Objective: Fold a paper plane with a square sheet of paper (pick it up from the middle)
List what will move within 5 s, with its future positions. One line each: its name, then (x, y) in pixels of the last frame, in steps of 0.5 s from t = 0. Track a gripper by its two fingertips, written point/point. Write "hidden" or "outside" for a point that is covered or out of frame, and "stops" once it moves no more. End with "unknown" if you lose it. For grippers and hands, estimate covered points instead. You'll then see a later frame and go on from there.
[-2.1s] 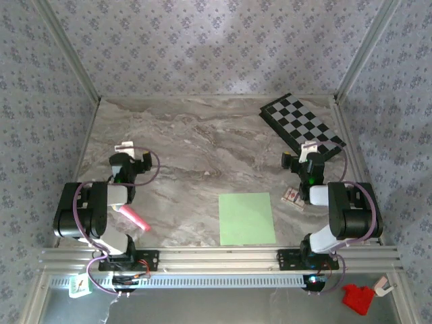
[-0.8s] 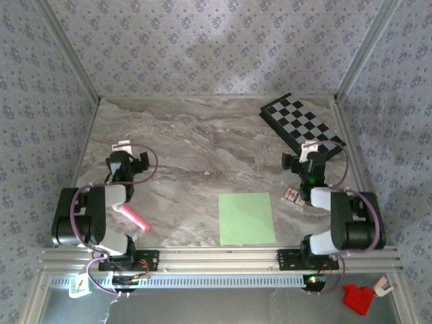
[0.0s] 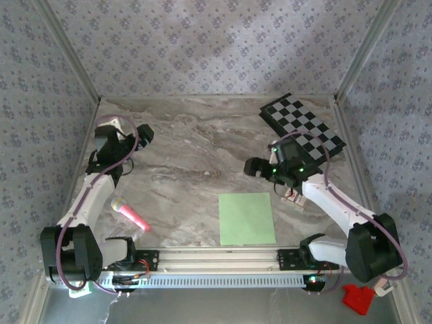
light green square paper: (246, 218) (246, 218) (232, 199) (217, 180) (217, 180) (217, 180) (217, 180) (217, 180) (218, 180) (222, 174) (229, 164)
robot's left gripper: (130, 140)/(148, 129) (145, 142)/(161, 131) (149, 144)/(164, 133) (156, 150)/(173, 141) (188, 163)/(210, 162) (206, 171)/(228, 174) (207, 175)/(227, 179) (208, 176)/(227, 180) (209, 176)/(227, 179) (219, 170)/(226, 170) (224, 163)/(228, 161)
robot's right gripper: (247, 168)/(267, 174) (229, 196)/(249, 200) (218, 178)/(237, 183) (206, 154)/(223, 162) (245, 147)/(265, 156) (261, 154)/(281, 164) (263, 155)/(282, 166) (262, 155)/(281, 166) (262, 155)/(281, 167) (264, 150)/(282, 163) (245, 154)/(257, 161)

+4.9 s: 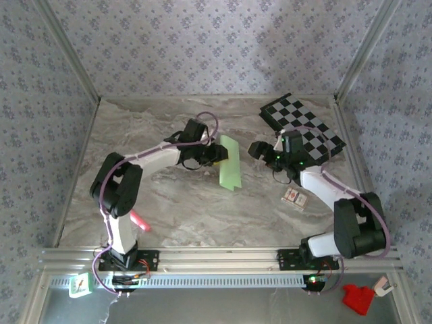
light green square paper: (230, 162) (227, 172) (225, 174) (224, 175) (222, 175) stops
robot's left gripper: (224, 160)/(228, 158) (220, 170)/(223, 168) (217, 174)/(221, 172) (211, 174)/(219, 171) (209, 176)/(221, 175) (208, 177)/(216, 176) stops
robot's right gripper: (250, 149)/(263, 158) (232, 167)/(236, 169) (229, 173)/(231, 174) (228, 175)/(230, 176) (227, 173)/(230, 175) (236, 167)/(241, 170) (238, 168)/(243, 171) (238, 168)/(243, 171) (232, 168)/(238, 171) (225, 172)/(230, 174) (224, 173)/(228, 176)

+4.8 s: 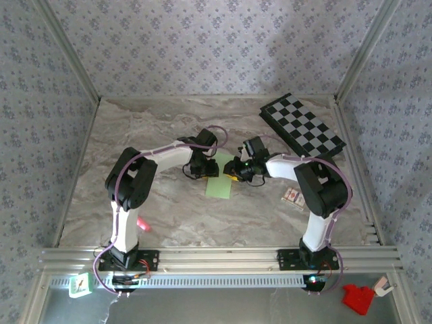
robot's left gripper: (208, 177)/(215, 177) (208, 177)/(215, 177) (204, 175)/(212, 174) (214, 164)/(217, 163) (219, 176)/(220, 176) (213, 180)/(214, 179) (209, 180)/(210, 179) (212, 171)/(213, 171) (211, 174)/(212, 174) (198, 170)/(199, 169) (214, 167)/(215, 166)

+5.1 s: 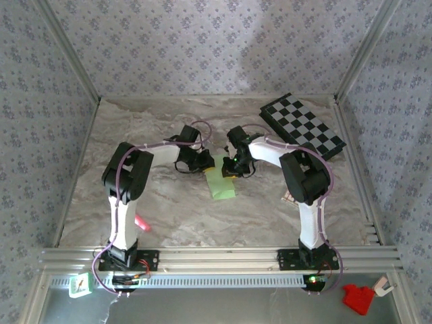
robot's left gripper: (213, 168)/(214, 167) (197, 158)/(198, 157) (211, 159)/(213, 158) (200, 155)/(201, 154) (207, 167)/(209, 166) (214, 182)/(216, 181) (208, 187)/(209, 187) (213, 185)/(214, 185) (213, 192)/(214, 192) (207, 198)/(208, 198) (212, 187)/(213, 187)

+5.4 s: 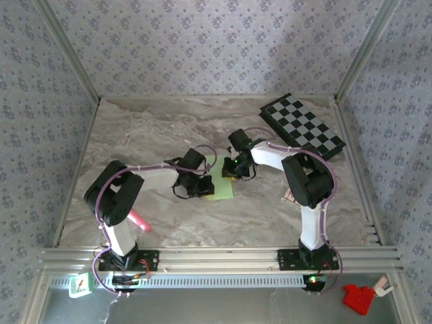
robot's left gripper: (212, 195)/(213, 195) (204, 201)/(205, 200) (206, 170)/(211, 167) (212, 171)/(216, 168) (210, 175)/(214, 172) (210, 176)/(214, 172) (210, 176)/(214, 172) (210, 176)/(214, 172) (211, 174)/(215, 170) (214, 170)/(218, 167) (214, 171)/(217, 169)
robot's right gripper: (226, 180)/(229, 181) (226, 180)/(229, 181) (222, 174)/(227, 176) (234, 173)/(241, 177) (230, 179)/(238, 184) (224, 188)/(233, 194) (222, 190)/(230, 194) (225, 189)/(229, 192) (230, 193)/(231, 193) (233, 193)/(233, 193) (227, 184)/(227, 184)

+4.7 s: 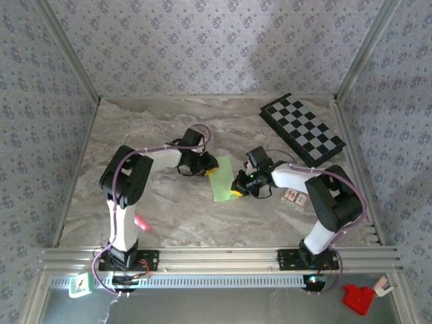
robot's left gripper: (213, 171)/(217, 168) (214, 171)/(216, 170) (214, 171)/(216, 170) (214, 171)/(216, 170) (214, 171)/(216, 170) (215, 171)/(216, 170) (215, 172)/(216, 171) (215, 172)/(216, 171) (209, 171)/(213, 168) (194, 167)/(200, 161) (207, 172)/(209, 170)
robot's right gripper: (232, 191)/(232, 191) (224, 185)/(225, 185) (221, 184)/(221, 184) (220, 183)/(220, 183) (220, 183)/(220, 183) (219, 183)/(220, 183) (220, 183)/(220, 183) (219, 183)/(220, 183) (219, 183)/(220, 184) (214, 179)/(221, 184) (219, 183)/(220, 184)

